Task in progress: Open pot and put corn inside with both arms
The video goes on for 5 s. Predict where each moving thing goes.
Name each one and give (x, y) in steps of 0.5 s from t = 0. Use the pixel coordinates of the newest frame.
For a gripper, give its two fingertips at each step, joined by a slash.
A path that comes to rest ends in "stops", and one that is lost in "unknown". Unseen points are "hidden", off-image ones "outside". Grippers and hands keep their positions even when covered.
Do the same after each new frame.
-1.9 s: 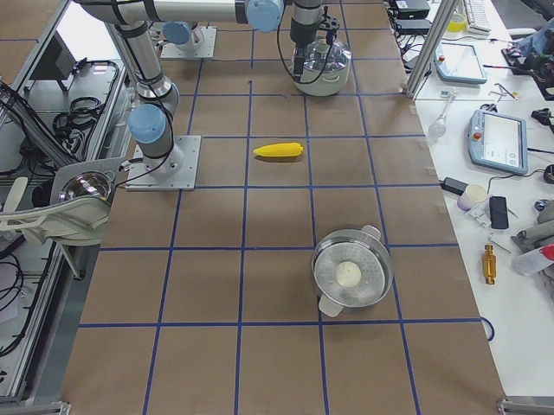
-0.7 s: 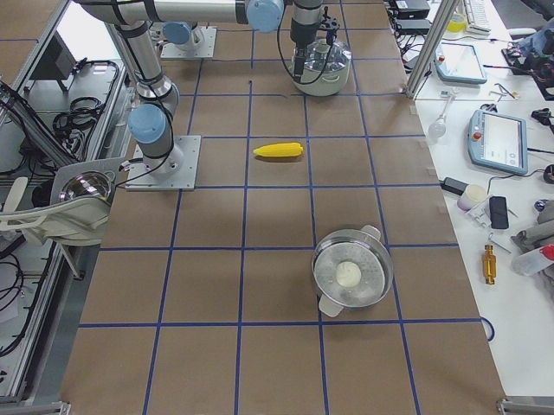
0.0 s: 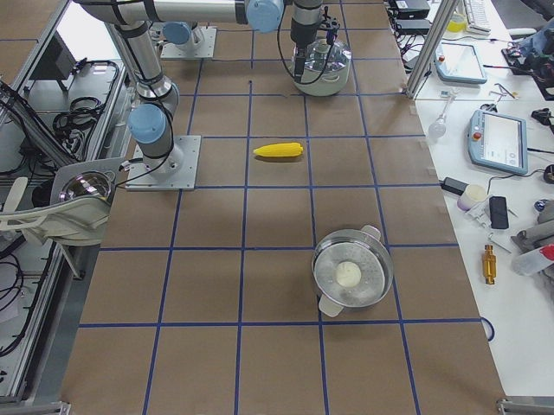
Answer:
left gripper: (297, 78)/(297, 71) (297, 78)/(297, 71) (297, 78)/(297, 71) (297, 78)/(297, 71) (297, 78)/(297, 71) (298, 78)/(298, 71) (298, 78)/(298, 71) (298, 78)/(298, 71) (297, 86)/(297, 79) (295, 102)/(295, 95) (293, 118)/(293, 110)

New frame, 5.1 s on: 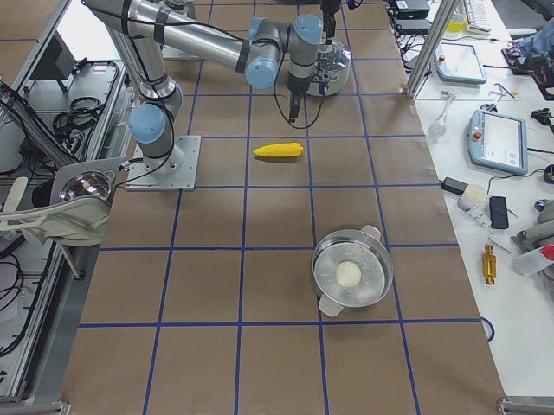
yellow corn cob: (279, 150) (279, 150) (279, 150) (279, 150) (290, 130) (303, 109) (315, 88) (320, 65) (323, 49) (319, 50) (318, 55)
glass pot lid: (324, 54) (324, 49) (325, 43) (325, 37) hidden hidden hidden hidden (306, 27) stops
left gripper: (293, 122)/(293, 114) (289, 133)/(289, 125) (286, 144)/(286, 136) (283, 155)/(283, 146) (295, 135)/(295, 127) (308, 114)/(308, 106) (321, 93)/(321, 84) (325, 71)/(325, 62) (327, 54)/(327, 46) stops
right gripper: (329, 41)/(329, 35) (328, 38)/(328, 32) (327, 34)/(327, 29) (326, 30)/(326, 26) (322, 25)/(322, 21) (318, 20)/(318, 15) (313, 14)/(313, 10) (309, 18)/(309, 13) (306, 21)/(306, 17) stops

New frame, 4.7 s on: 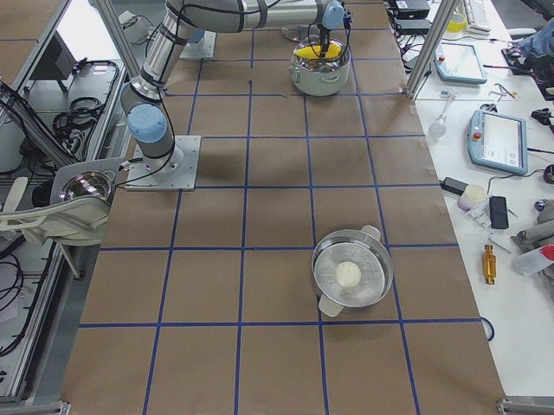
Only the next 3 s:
yellow corn cob: (318, 51) (319, 58) (320, 64) stops
left gripper: (323, 56)/(323, 48) (324, 55)/(324, 47) (326, 55)/(325, 46) (330, 61)/(330, 52) (322, 68)/(322, 59) (307, 74)/(307, 66) (295, 80)/(295, 72)

